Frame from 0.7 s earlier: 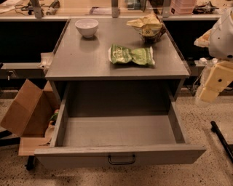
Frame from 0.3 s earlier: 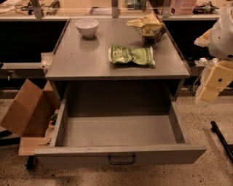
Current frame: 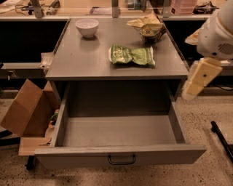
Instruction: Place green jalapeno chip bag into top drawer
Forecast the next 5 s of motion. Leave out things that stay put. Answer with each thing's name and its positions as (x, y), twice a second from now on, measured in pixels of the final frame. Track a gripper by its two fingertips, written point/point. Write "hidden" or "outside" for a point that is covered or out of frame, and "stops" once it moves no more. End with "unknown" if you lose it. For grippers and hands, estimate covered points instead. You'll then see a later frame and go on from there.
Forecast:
robot gripper: (187, 97)/(186, 87) (174, 93)/(173, 82) (160, 86)/(160, 75) (147, 77)/(147, 67) (134, 70)/(135, 60) (128, 71)/(130, 58) (125, 71)/(127, 56) (125, 66)/(126, 56) (126, 61)/(127, 57) (128, 57)/(128, 52) (129, 56)/(130, 51)

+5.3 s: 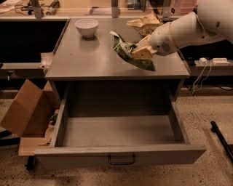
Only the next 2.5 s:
green jalapeno chip bag: (133, 53) (133, 69) (135, 92) (143, 104) (147, 110) (148, 113)
robot gripper: (130, 55)/(131, 51) (131, 72)/(131, 67) (133, 94)/(133, 90) (141, 107)/(140, 103) (144, 113)/(143, 109) (145, 116)/(145, 112)

